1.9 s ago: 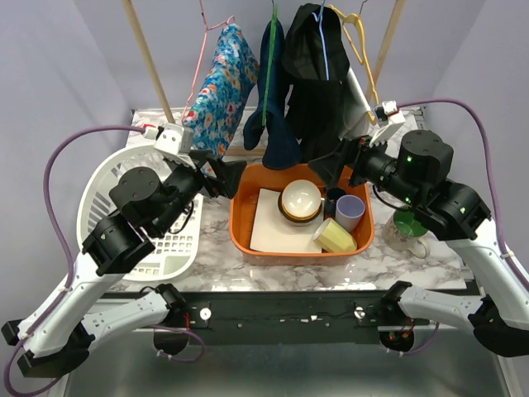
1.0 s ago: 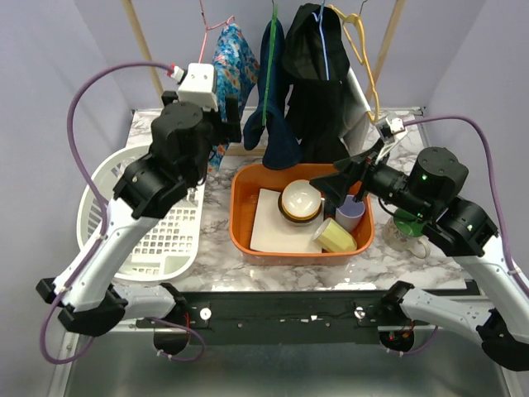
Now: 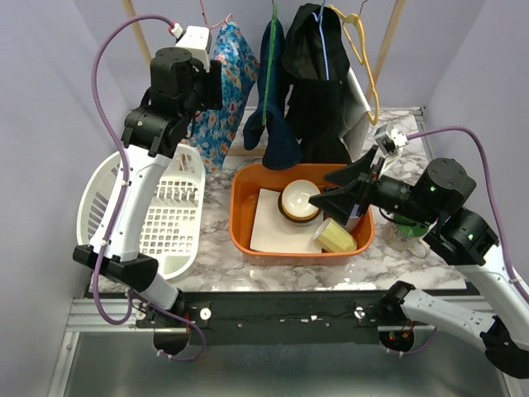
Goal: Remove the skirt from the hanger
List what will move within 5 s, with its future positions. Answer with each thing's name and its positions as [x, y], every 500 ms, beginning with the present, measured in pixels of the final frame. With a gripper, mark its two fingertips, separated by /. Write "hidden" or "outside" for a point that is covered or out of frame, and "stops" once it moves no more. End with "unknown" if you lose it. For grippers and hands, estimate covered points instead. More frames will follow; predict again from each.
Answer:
blue floral skirt: [222, 94] [222, 95] [224, 93] [223, 91] [217, 93] [211, 114] [206, 135] [203, 138] [203, 138] [193, 141] [178, 140]
pink wire hanger: [209, 58] [210, 58] [212, 55] [209, 52] [198, 54] [190, 73] [182, 92] [177, 97] [175, 98] [167, 99] [139, 95]
robot's left gripper: [194, 84]/[220, 87] [201, 82]/[214, 85] [207, 78]/[207, 78] [202, 64]/[202, 64] [191, 72]/[191, 72] [177, 96]/[177, 96] [174, 125]/[174, 125] [172, 129]/[172, 129] [174, 129]/[174, 129] [167, 128]/[167, 128] [146, 124]/[146, 124]
robot's right gripper: [309, 196]/[322, 175] [312, 198]/[324, 176] [313, 198]/[324, 176] [313, 195]/[324, 173] [307, 182]/[319, 162] [272, 147]/[286, 131] [189, 191]/[209, 171] [165, 195]/[189, 179] [161, 205]/[186, 190] [188, 206]/[188, 206] [201, 198]/[201, 198]

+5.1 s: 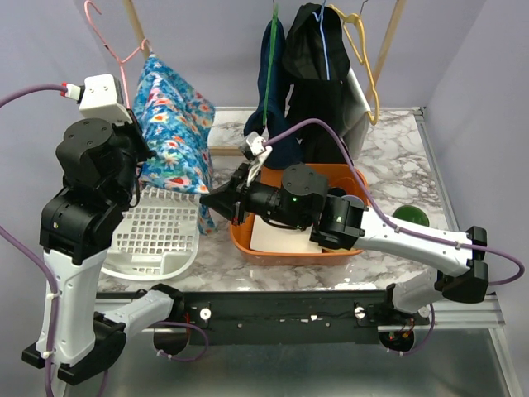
blue floral skirt: [174, 139] [172, 151] [167, 151] [158, 152] [157, 157] [156, 157] [160, 152] [208, 202] [195, 207] [173, 196] [167, 194]
pink wire hanger: [129, 93] [117, 83] [114, 83] [102, 91] [82, 86] [66, 74] [61, 71] [61, 70] [76, 71] [77, 75] [83, 76]
robot's left gripper: [137, 122]/[137, 122] [124, 117]/[124, 117] [127, 112]/[127, 112] [117, 124]/[117, 124] [100, 119]/[100, 119] [86, 109]/[86, 109] [81, 103]/[81, 103] [79, 102]/[79, 102] [96, 92]/[96, 92] [90, 98]/[90, 98] [97, 99]/[97, 99]
robot's right gripper: [199, 200]/[199, 200] [203, 186]/[203, 186] [199, 193]/[199, 193] [198, 194]/[198, 194] [217, 193]/[217, 193] [216, 184]/[216, 184] [226, 174]/[226, 174] [240, 164]/[240, 164] [188, 148]/[188, 148] [146, 137]/[146, 137] [127, 131]/[127, 131]

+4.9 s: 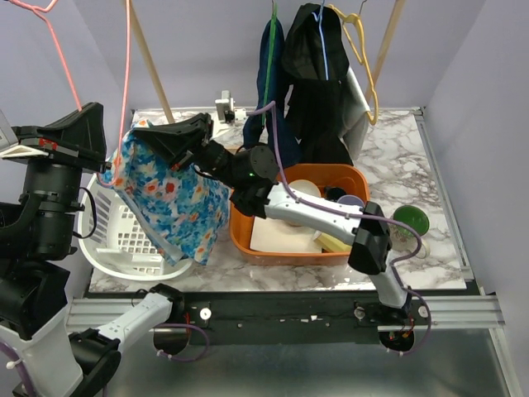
blue floral skirt: [168, 192] [163, 198] [155, 215] [155, 232] stops
pink wire hanger: [83, 76] [85, 76] [84, 76] [86, 76] [136, 99] [183, 85] [190, 64] [190, 57] [200, 55] stops
robot's left gripper: [97, 99]/[97, 99] [97, 99]/[97, 99] [99, 99]/[99, 99] [102, 99]/[102, 99] [145, 131]/[145, 131] [187, 119]/[187, 119] [187, 87]/[187, 87] [188, 76]/[188, 76] [162, 82]/[197, 85] [151, 66]/[194, 69] [226, 84]/[260, 93]
robot's right gripper: [133, 132]/[133, 132] [112, 133]/[112, 133] [106, 179]/[116, 163] [167, 185]/[182, 168] [213, 200]/[229, 177] [243, 188]/[259, 162] [284, 192]/[296, 164] [298, 193]/[310, 166] [299, 192]/[311, 166] [287, 172]/[310, 164] [310, 174]/[333, 170]

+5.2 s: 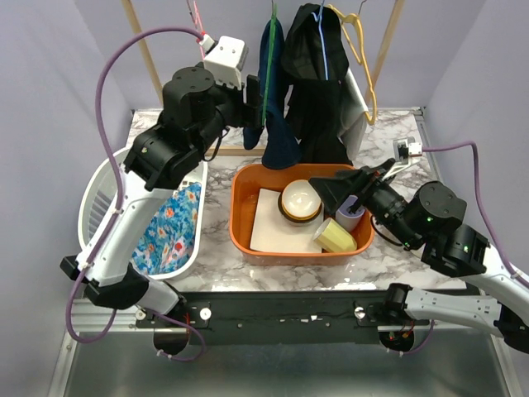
dark blue denim skirt: [272, 99] [272, 99] [272, 99] [271, 97] [268, 96] [262, 94] [251, 93] [242, 101] [236, 126] [238, 132] [236, 134]
green plastic hanger: [269, 63] [269, 63] [270, 63] [272, 61] [270, 60] [264, 58] [248, 57] [229, 66] [221, 89] [223, 95] [212, 88]
robot's left gripper: [233, 89]/[263, 97] [257, 79]/[276, 84] [264, 73]/[273, 75] [264, 73]/[270, 75] [263, 72]/[263, 72] [256, 69]/[256, 69] [244, 66]/[244, 66] [227, 75]/[227, 75] [208, 104]/[208, 104] [214, 111]/[214, 111] [200, 107]/[200, 107]
robot's right gripper: [311, 176]/[333, 170] [306, 179]/[328, 171] [305, 183]/[326, 175] [304, 184]/[325, 176] [304, 184]/[324, 175] [303, 180]/[324, 171] [297, 176]/[321, 164] [275, 174]/[301, 153] [218, 168]/[244, 147] [208, 175]/[215, 168] [235, 169]/[235, 169]

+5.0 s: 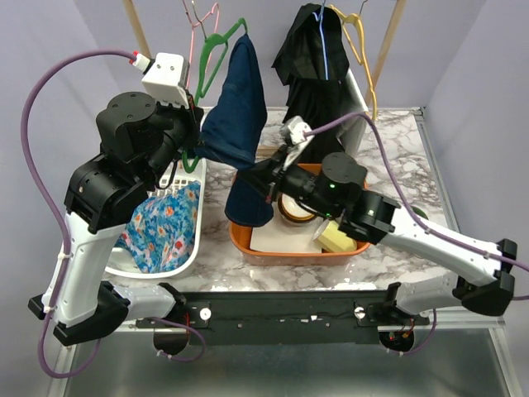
dark blue denim skirt: [236, 135] [245, 122] [246, 146] [316, 250] [258, 219] [186, 200] [160, 176] [156, 167] [163, 204] [168, 220] [157, 227]
green plastic hanger: [212, 89] [202, 73] [158, 55] [112, 46] [95, 47] [85, 46] [80, 51] [73, 58] [86, 58] [114, 62] [116, 66]
robot's left gripper: [199, 106]/[199, 106] [183, 98]/[183, 98] [163, 80]/[163, 80] [117, 68]/[117, 68] [102, 76]/[102, 76] [99, 77]/[99, 77] [87, 87]/[87, 87] [81, 94]/[81, 94] [99, 97]/[99, 97] [126, 100]/[126, 100] [124, 101]/[124, 101]
robot's right gripper: [238, 169]/[238, 169] [277, 162]/[277, 162] [297, 172]/[297, 172] [277, 173]/[277, 173] [179, 138]/[179, 138] [130, 140]/[130, 140] [123, 116]/[123, 116] [118, 108]/[118, 108] [116, 155]/[116, 155] [134, 185]/[152, 170] [174, 194]/[194, 177]

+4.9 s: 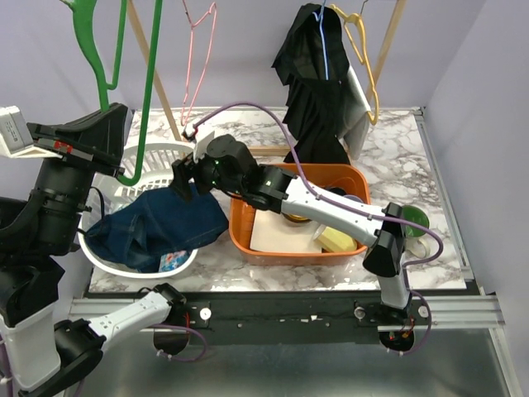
dark blue denim skirt: [157, 227] [157, 227] [154, 227] [155, 225] [136, 223] stops
green plastic hanger: [112, 65] [141, 76] [154, 81] [149, 81] [141, 79] [149, 83] [182, 97] [216, 108] [218, 89] [220, 69] [222, 54]
robot's left gripper: [123, 101]/[123, 101] [143, 105]/[143, 105] [155, 110]/[155, 110] [150, 111]/[150, 111] [144, 108]/[144, 108] [148, 111]/[148, 111] [167, 128]/[167, 128] [215, 125]/[215, 125] [220, 78]/[220, 78] [219, 69]/[219, 69] [213, 68]/[226, 70]
robot's right gripper: [168, 188]/[189, 171] [196, 221]/[215, 203] [201, 218]/[206, 213] [196, 205]/[196, 205] [147, 201]/[147, 201] [161, 205]/[174, 192] [197, 211]/[215, 188] [234, 223]/[246, 197] [265, 224]/[274, 196] [268, 222]/[277, 193] [268, 220]/[278, 192]

